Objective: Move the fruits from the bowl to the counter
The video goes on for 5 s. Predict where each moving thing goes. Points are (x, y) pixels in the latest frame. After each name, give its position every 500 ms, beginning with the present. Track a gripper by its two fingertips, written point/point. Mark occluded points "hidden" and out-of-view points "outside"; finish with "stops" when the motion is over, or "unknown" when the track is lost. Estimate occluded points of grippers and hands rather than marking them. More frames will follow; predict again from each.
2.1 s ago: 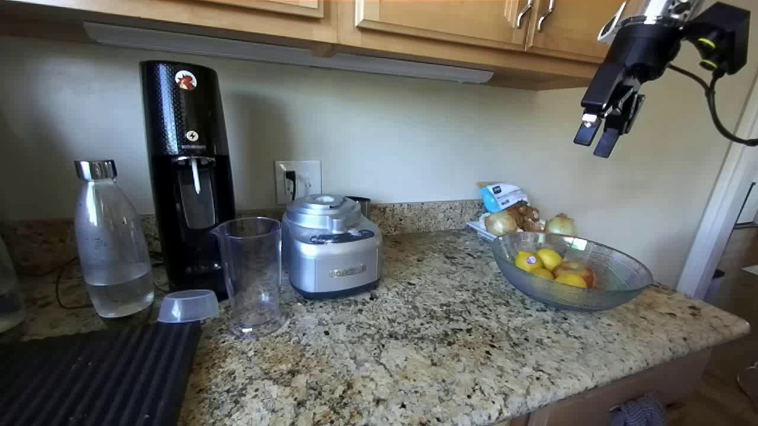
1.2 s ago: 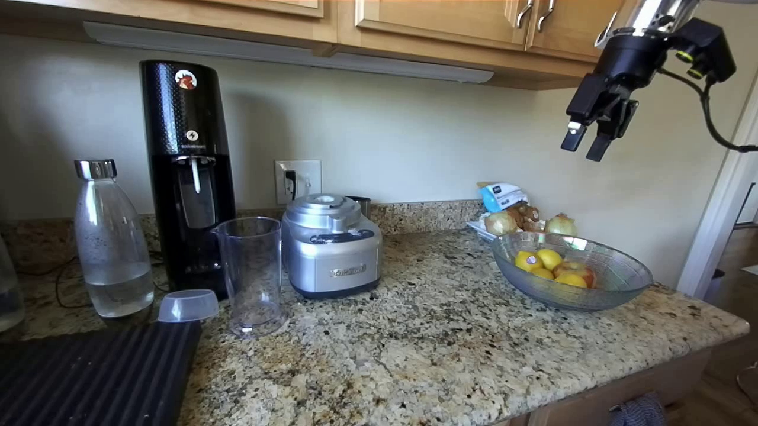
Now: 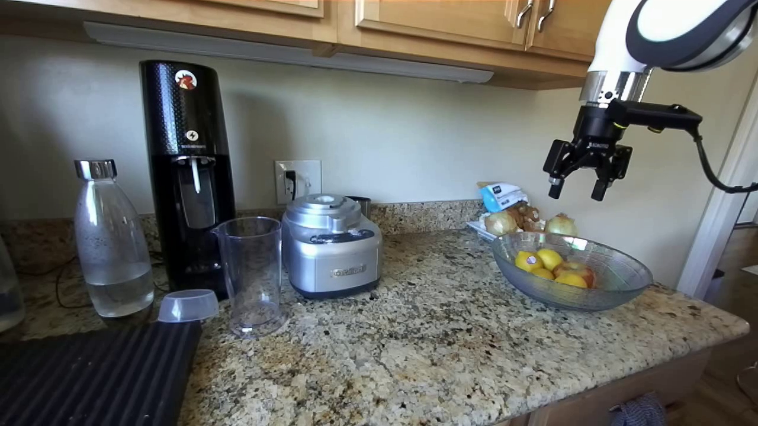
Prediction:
yellow lemon: (571, 285) (571, 285) (571, 285) (571, 285) (571, 285) (571, 285) (572, 284) (573, 284) (585, 256) (552, 215) (499, 238)
gripper: (594, 199)/(555, 197) (598, 212)/(554, 209) (603, 236)/(556, 232) (596, 260)/(550, 255) (598, 274)/(554, 269) (597, 287)/(554, 283) (587, 291)/(553, 288) (582, 291)/(555, 288) (597, 257)/(568, 254) (562, 213)/(535, 211) (507, 237)/(482, 237)

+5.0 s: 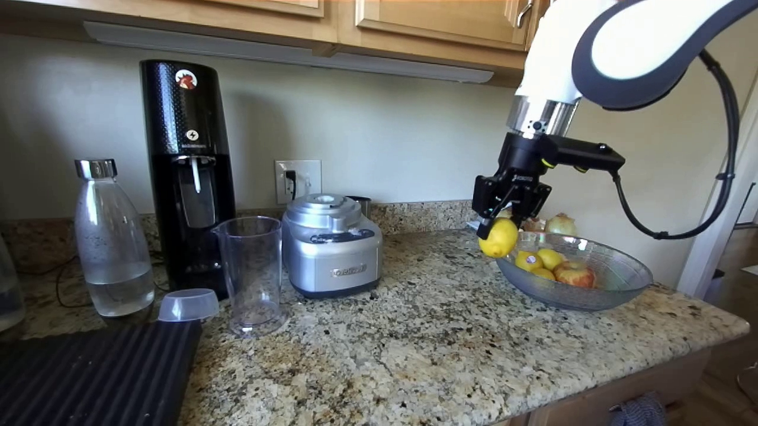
yellow lemon: (499, 238) (478, 272) (458, 305) (465, 302) (479, 304) stops
gripper: (507, 237)/(482, 237) (479, 283)/(456, 285) (467, 301)/(444, 306) (472, 265)/(437, 268) (506, 206)/(468, 204) (542, 211)/(500, 208) (577, 244)/(530, 241) (587, 277)/(538, 272) (574, 287)/(529, 277) (562, 285)/(519, 274) (563, 286)/(520, 274)

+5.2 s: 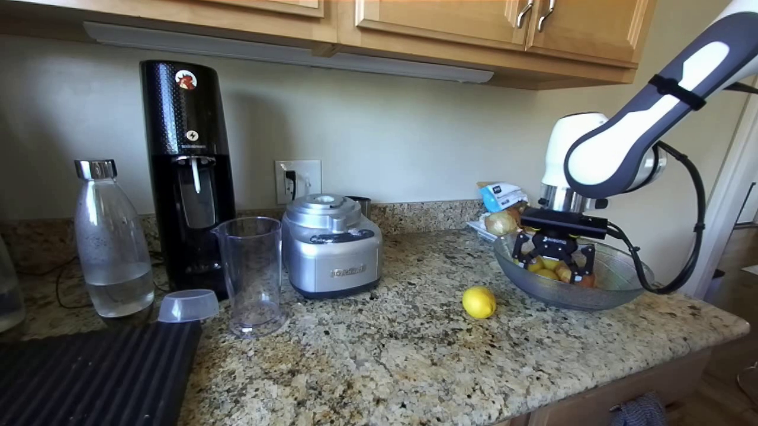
yellow lemon: (533, 265) (542, 270) (550, 273) (540, 229) (505, 217) (472, 267) (448, 311) (435, 316) (422, 319) (415, 321) (415, 321)
gripper: (568, 289)/(526, 278) (566, 293)/(541, 288) (561, 285)/(537, 279) (552, 235)/(528, 228) (512, 223)/(488, 217) (478, 272)/(454, 269) (453, 313)/(429, 314) (451, 309)/(419, 311) (475, 246)/(434, 247) (514, 214)/(473, 213) (552, 230)/(510, 228)

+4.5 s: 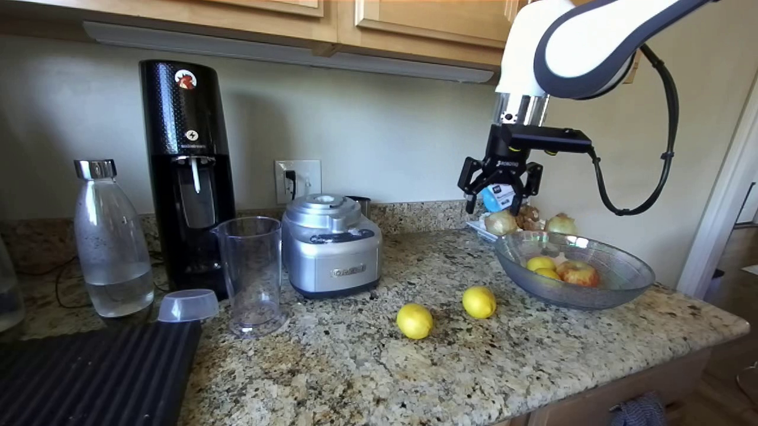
yellow lemon: (545, 279) (545, 279) (545, 279) (545, 279) (545, 279) (546, 280) (542, 265) (535, 242) (516, 222) (481, 230) (449, 265)
gripper: (511, 214)/(471, 213) (550, 229)/(508, 227) (573, 250)/(528, 247) (573, 272)/(528, 265) (568, 285)/(524, 276) (567, 290)/(529, 281) (563, 290)/(533, 283) (553, 261)/(524, 252) (531, 224)/(502, 214) (493, 232)/(462, 224) (460, 272)/(431, 270)

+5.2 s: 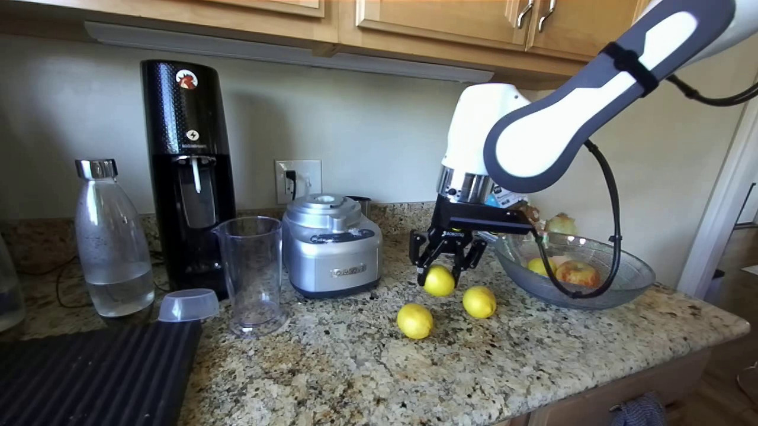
yellow lemon: (438, 282) (426, 287) stops
yellow lemon: (541, 269) (541, 269) (541, 269) (541, 269) (541, 269) (541, 269) (541, 269) (541, 269) (540, 269) (540, 258) (537, 232)
gripper: (450, 285)/(422, 284) (445, 297)/(413, 299) (470, 239)/(432, 243) (511, 200)/(474, 203) (542, 216)/(519, 223) (554, 238)/(540, 248) (552, 257)/(539, 268) (548, 266)/(537, 280) (544, 271)/(536, 281) (544, 264)/(535, 273) (544, 231)/(535, 240)

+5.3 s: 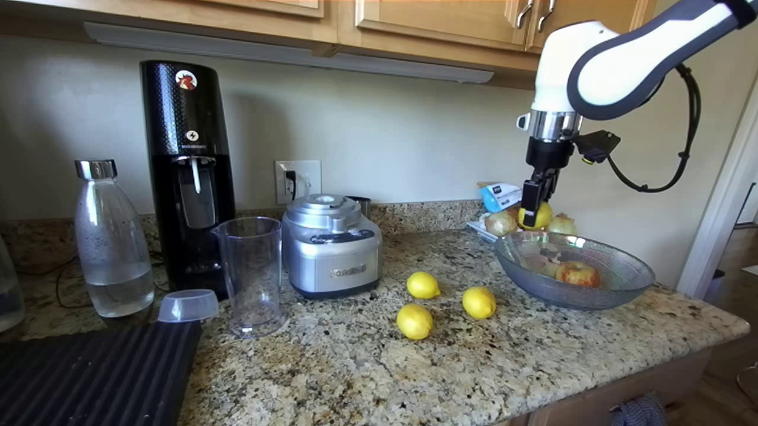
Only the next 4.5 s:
yellow lemon: (535, 215) (512, 236) (488, 256) (465, 275) (456, 274) (456, 276) stops
gripper: (538, 214)/(529, 224) (508, 221)/(498, 232) (485, 259)/(474, 270) (469, 274)/(457, 286) (459, 273)/(448, 285) (463, 275)/(450, 288) (466, 269)/(450, 285) (469, 238)/(452, 252) (497, 209)/(478, 221) (547, 203)/(526, 214)

